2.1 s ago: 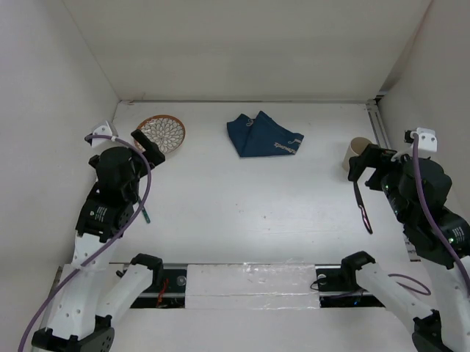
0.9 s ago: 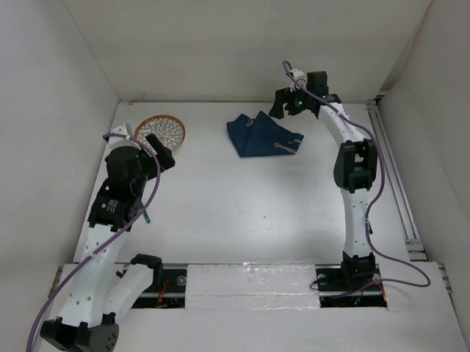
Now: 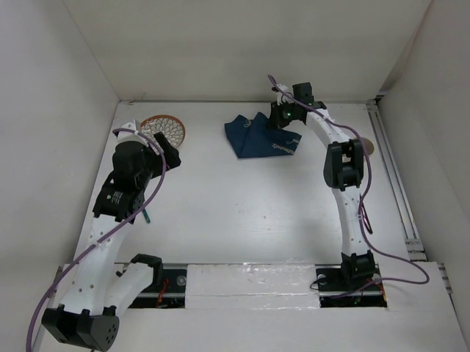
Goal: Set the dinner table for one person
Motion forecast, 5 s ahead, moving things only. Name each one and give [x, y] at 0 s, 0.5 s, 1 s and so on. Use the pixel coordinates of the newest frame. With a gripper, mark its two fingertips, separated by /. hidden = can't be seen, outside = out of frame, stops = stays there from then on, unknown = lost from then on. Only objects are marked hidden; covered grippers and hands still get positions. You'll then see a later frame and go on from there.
blue cloth placemat: [261, 138] [248, 134] [238, 171] [238, 171] [237, 171] [235, 172] [234, 173] [218, 187] [215, 186] [212, 182] [213, 181]
robot's left gripper: [150, 161]/[176, 150] [151, 161]/[178, 151] [153, 161]/[179, 151] [151, 161]/[178, 151] [146, 162]/[172, 150] [146, 162]/[172, 150] [145, 162]/[172, 150] [140, 165]/[167, 151] [156, 167]/[180, 154] [176, 198]/[196, 182] [173, 203]/[193, 187]
robot's right gripper: [266, 127]/[266, 126] [247, 129]/[247, 129] [231, 213]/[240, 192] [237, 176]/[258, 168] [243, 186]/[253, 184] [244, 190]/[246, 190] [226, 188]/[226, 188] [179, 206]/[193, 191] [202, 195]/[221, 182] [217, 193]/[227, 187] [223, 189]/[223, 189]

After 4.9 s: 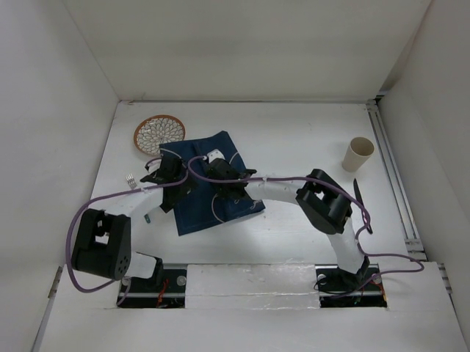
blue cloth placemat: [212, 182] [217, 178] [223, 176] [228, 177] [234, 177] [250, 175] [257, 174] [256, 174] stops
robot's left gripper: [174, 204]/[193, 188] [173, 201]/[192, 185] [173, 201]/[192, 185] [173, 201]/[192, 185] [176, 199]/[196, 183] [199, 185]/[219, 172] [203, 178]/[223, 166] [201, 178]/[221, 164] [192, 173]/[212, 159] [166, 149]/[184, 130] [134, 152]/[147, 132]
robot's right gripper: [222, 190]/[224, 189] [234, 180]/[234, 180] [263, 161]/[287, 160] [245, 163]/[267, 159] [255, 157]/[276, 155] [274, 160]/[295, 160] [278, 160]/[300, 161] [277, 159]/[299, 159] [277, 157]/[298, 157] [273, 127]/[297, 126] [261, 166]/[283, 158]

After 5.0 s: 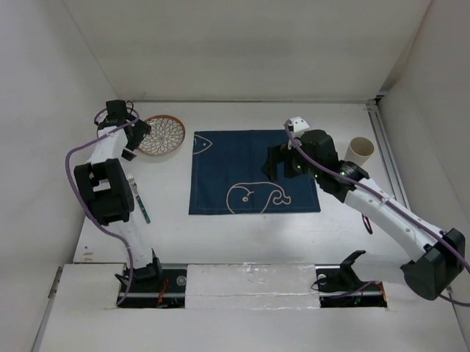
patterned plate with brown rim: [159, 135] [162, 130] [162, 123] [202, 114] [252, 143] [253, 150] [255, 158] stops
robot's left gripper: [135, 154]/[147, 134] [146, 148]/[147, 147] [146, 125]/[146, 124] [188, 126]/[189, 125] [232, 141]/[233, 140] [234, 154]/[235, 154] [232, 158]/[233, 158] [222, 155]/[236, 142] [182, 144]/[201, 126] [166, 158]/[189, 144] [175, 162]/[199, 149]
robot's right gripper: [262, 168]/[283, 160] [272, 166]/[293, 155] [276, 168]/[298, 158] [278, 172]/[299, 162] [281, 174]/[302, 164] [283, 174]/[305, 165] [282, 177]/[304, 167] [284, 173]/[307, 166] [324, 140]/[349, 149] [369, 137]/[391, 152] [368, 153]/[373, 157]

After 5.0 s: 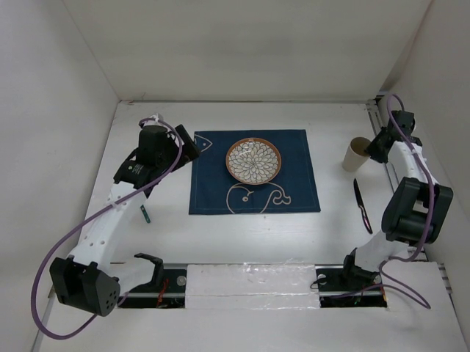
beige cup: [357, 154] [324, 141] [295, 129] stops
dark metal knife: [362, 206] hidden hidden hidden [362, 206] [362, 206] [361, 206] [358, 206] [356, 204] [354, 203] [344, 188]
robot's left gripper: [176, 162]/[199, 149] [177, 161]/[200, 149] [177, 161]/[201, 149] [175, 162]/[199, 151] [149, 168]/[176, 155] [146, 169]/[173, 156] [148, 169]/[175, 157] stops
robot's right gripper: [368, 154]/[372, 157] [336, 118]/[336, 118] [308, 124]/[308, 124] [297, 121]/[320, 125] [342, 158]/[366, 169] [352, 183]/[373, 198] [349, 202]/[369, 218] [348, 204]/[365, 216] [350, 206]/[357, 211] [351, 208]/[353, 209] [344, 200]/[345, 201]

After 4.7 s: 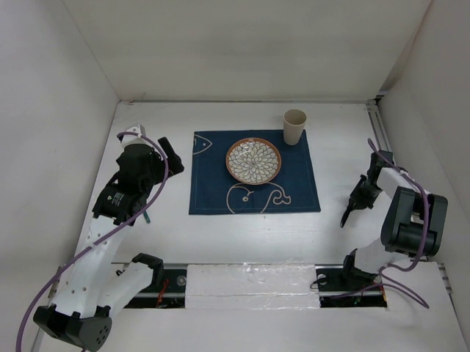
dark metal knife: [352, 202] [337, 175] [303, 168] [301, 173] stops
fork with green handle: [138, 198] [138, 198] [138, 198] [138, 198] [138, 198] [138, 198] [138, 198] [148, 188] [187, 157] [211, 168] [210, 176]
robot's left gripper: [151, 169]/[179, 158] [149, 169]/[177, 157] [149, 169]/[176, 158] [150, 169]/[177, 158] [148, 170]/[176, 158] [115, 193]/[132, 170] [132, 202]/[149, 182] [145, 197]/[146, 196] [192, 138]/[193, 138] [216, 176]/[217, 176] [210, 181]/[212, 181]
robot's right gripper: [349, 207]/[350, 208] [334, 180]/[336, 180] [303, 172]/[304, 172] [300, 178]/[302, 178] [287, 175]/[308, 178] [256, 183]/[276, 180] [236, 211]/[251, 204] [240, 208]/[253, 202] [262, 183]/[278, 176] [274, 186]/[292, 178] [275, 188]/[292, 179]

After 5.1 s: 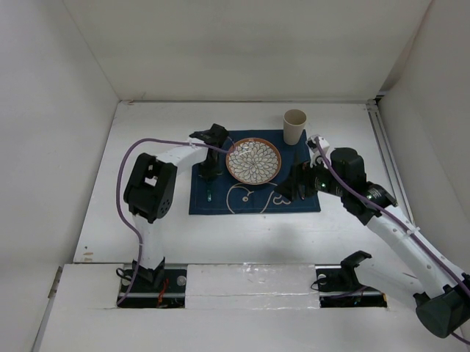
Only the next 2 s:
robot's left gripper: [209, 180]/[210, 180] [210, 175]/[211, 175] [206, 177]/[215, 176] [157, 145]/[185, 131] [93, 190]/[116, 169]
robot's right gripper: [274, 188]/[292, 180] [273, 189]/[291, 180] [273, 190]/[290, 181] [310, 169]/[335, 164] [368, 178]/[398, 178]

